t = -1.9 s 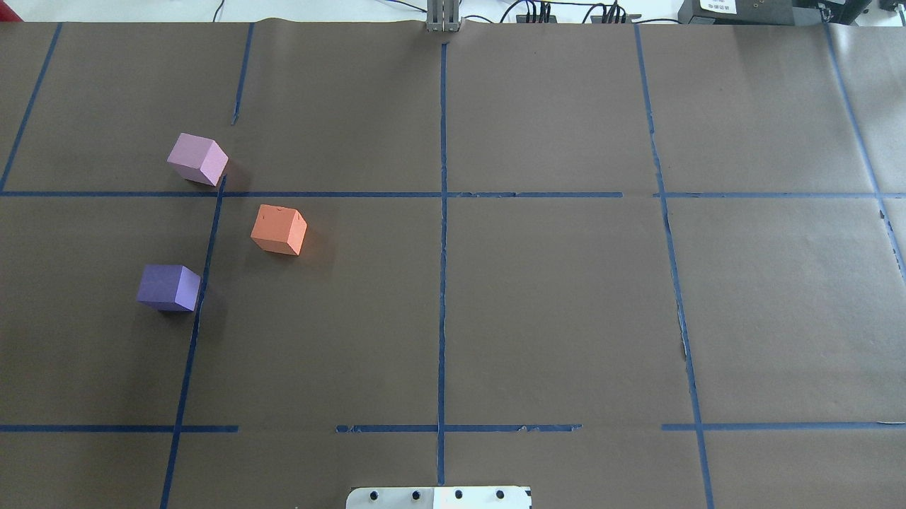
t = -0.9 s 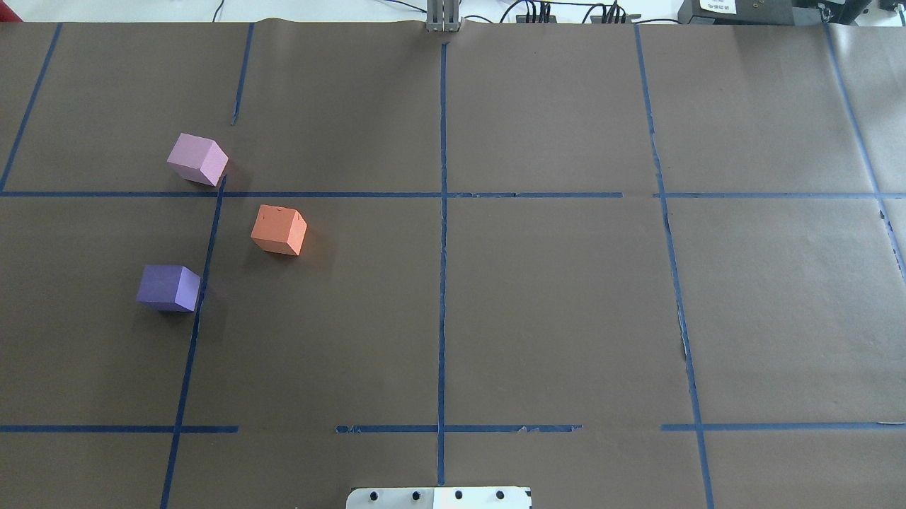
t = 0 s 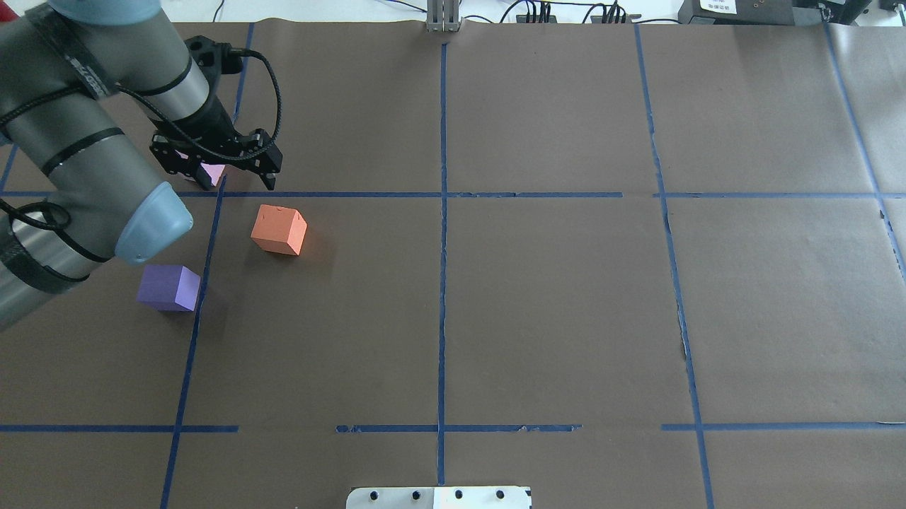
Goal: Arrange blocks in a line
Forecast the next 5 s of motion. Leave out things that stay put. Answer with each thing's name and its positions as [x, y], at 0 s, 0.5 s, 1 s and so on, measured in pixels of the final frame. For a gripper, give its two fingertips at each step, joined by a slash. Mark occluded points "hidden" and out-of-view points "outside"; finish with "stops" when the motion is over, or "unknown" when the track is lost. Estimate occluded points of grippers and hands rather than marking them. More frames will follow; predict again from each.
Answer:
orange block: [279, 230] [279, 230] [279, 230] [279, 230] [279, 230] [271, 223] [209, 183] [123, 165] [133, 175] [158, 190] [164, 200]
robot's left gripper: [212, 187]/[270, 188] [243, 217]/[298, 216] [250, 220]/[303, 217] [253, 225]/[304, 223] [259, 229]/[302, 228] [256, 220]/[287, 219] [191, 178]/[229, 180] [86, 152]/[124, 158] [112, 161]/[145, 163] [155, 196]/[185, 197] [158, 206]/[187, 207]

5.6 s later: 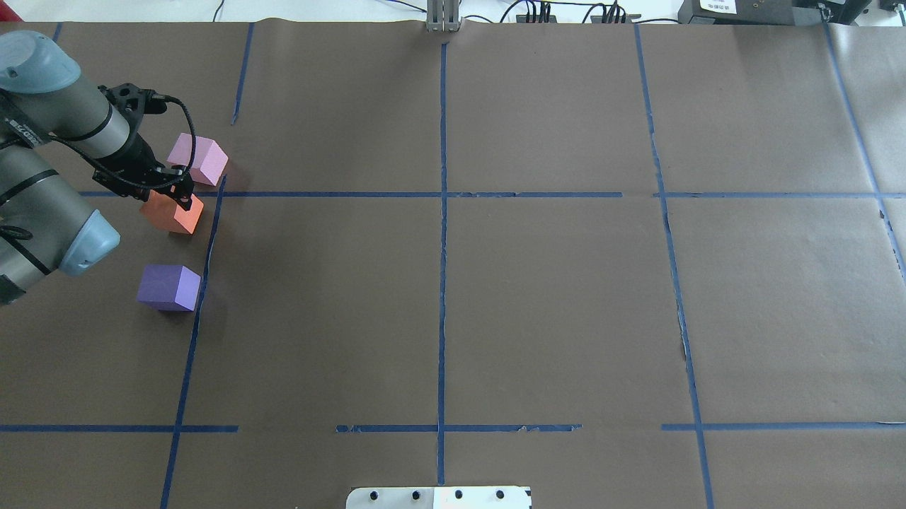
robot's left gripper: [159, 206]/[187, 208] [148, 202]/[198, 203] [143, 191]/[194, 192] [29, 131]/[90, 139] outside outside outside outside outside outside outside

